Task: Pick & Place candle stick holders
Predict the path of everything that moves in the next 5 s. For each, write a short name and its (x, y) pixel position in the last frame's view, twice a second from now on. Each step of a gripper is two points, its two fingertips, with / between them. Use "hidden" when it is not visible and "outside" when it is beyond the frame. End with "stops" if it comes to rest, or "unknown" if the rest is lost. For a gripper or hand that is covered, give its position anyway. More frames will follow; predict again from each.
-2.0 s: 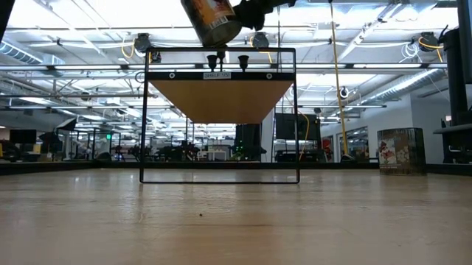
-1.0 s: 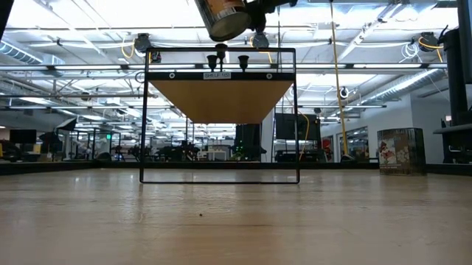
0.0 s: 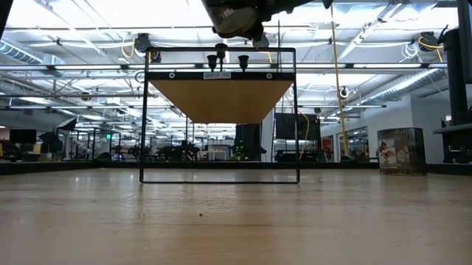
orange-labelled candle jar: (231, 13) (231, 13) (232, 16) (232, 19) (236, 30) (240, 44) (245, 57) (253, 65) (255, 68) stops
robot's right gripper: (208, 9)/(215, 33) (209, 11)/(216, 34) (210, 14)/(218, 37) (211, 19)/(220, 40) (212, 26)/(224, 45) (229, 60)/(244, 70) (230, 78)/(248, 90) (233, 76)/(249, 91) (231, 69)/(247, 85) (231, 60)/(247, 76) (230, 53)/(245, 71)

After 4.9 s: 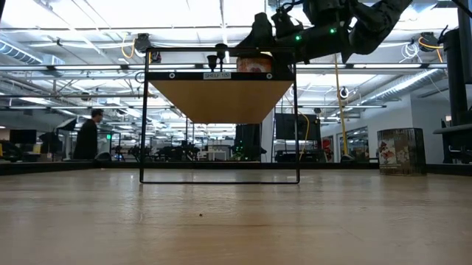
grey-brown patterned candle jar: (401, 152) (401, 152) (401, 152) (401, 152) (401, 152) (401, 152) (401, 152) (401, 152) (403, 152) (413, 152) (423, 152)
robot's left gripper: outside outside outside outside (191, 32)/(198, 25) (179, 33)/(185, 24) (164, 47)/(169, 38) (166, 46)/(171, 36) (166, 46)/(170, 36) (167, 49)/(171, 39) (168, 50)/(171, 41)
robot's right gripper: (230, 54)/(245, 71) (229, 51)/(242, 70) (228, 33)/(240, 54) (271, 18)/(285, 32) (329, 53)/(347, 64) (350, 68)/(371, 77) (395, 97)/(428, 94) (401, 111)/(438, 103) (424, 135)/(466, 125) (431, 143)/(459, 138) (441, 141)/(446, 140)

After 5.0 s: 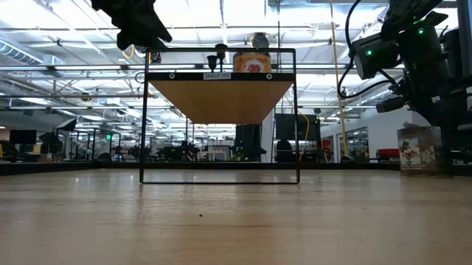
grey-brown patterned candle jar: (423, 152) (417, 151) (406, 148) (414, 142) (407, 108) (383, 53) (366, 23) (370, 10) (369, 9) (361, 4) (332, 0)
robot's left gripper: (168, 50)/(171, 41) (168, 50)/(171, 41) (168, 50)/(171, 40) (167, 46)/(170, 33) (190, 20)/outside outside outside outside outside outside outside
robot's right gripper: (441, 141)/(446, 140) (437, 140)/(437, 140) (427, 135)/(427, 135) (431, 134)/(431, 134) (413, 103)/(413, 103) (391, 64)/(391, 64) (370, 29)/(370, 29) (375, 17)/(375, 17) (375, 17)/(375, 17) (367, 8)/(367, 8) outside

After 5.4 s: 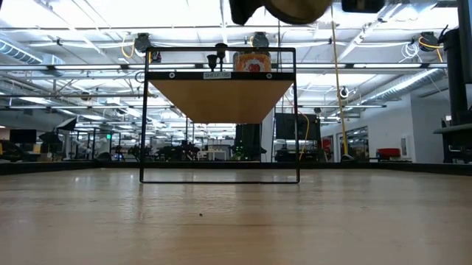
grey-brown patterned candle jar: (298, 0) (276, 0) (267, 0) (263, 0) (245, 1) (220, 1) (193, 13) (197, 48) (198, 61) (199, 65) (200, 66)
robot's left gripper: outside outside outside outside (292, 0)/outside (249, 11)/outside (200, 22)/(223, 11) (207, 50)/(229, 40) (207, 67)/(227, 54) (212, 77)/(230, 65) (212, 83)/(231, 72)
robot's right gripper: outside outside outside outside outside outside outside (341, 18)/(343, 28) (351, 18)/(351, 31) (357, 18)/(356, 29) (358, 16)/(357, 27)

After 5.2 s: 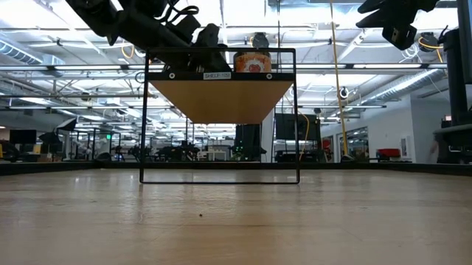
robot's left gripper: (213, 83)/(232, 72) (214, 83)/(233, 71) (213, 83)/(233, 72) (205, 72)/(224, 59) (196, 44)/(211, 25) (156, 73)/(174, 54) (160, 93)/(181, 79) (158, 95)/(178, 79) (150, 78)/(169, 55) (145, 75)/(162, 55) (145, 75)/(162, 55)
robot's right gripper: (358, 16)/(357, 27) (358, 16)/(357, 27) (358, 15)/(357, 27) (358, 15)/(357, 27) (358, 15)/(356, 27) (358, 15)/(356, 27) (354, 15)/(353, 26) (350, 12)/(350, 24) (305, 60)/(306, 64) (276, 68)/(276, 68) (266, 70)/(266, 70)

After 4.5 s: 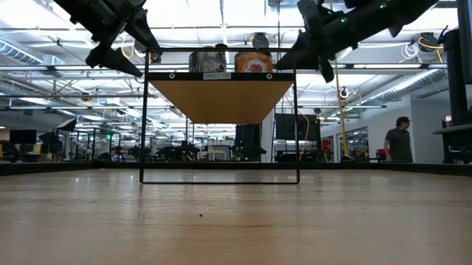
robot's left gripper: (145, 75)/(162, 55) (145, 75)/(162, 55) (146, 68)/(157, 45) (143, 38)/(139, 0) (130, 14)/outside (127, 19)/outside (113, 38)/outside (109, 46)/(64, 1) stops
robot's right gripper: (276, 68)/(276, 68) (266, 70)/(266, 70) (314, 47)/(314, 47) (429, 4)/(429, 4) outside outside outside outside outside outside outside

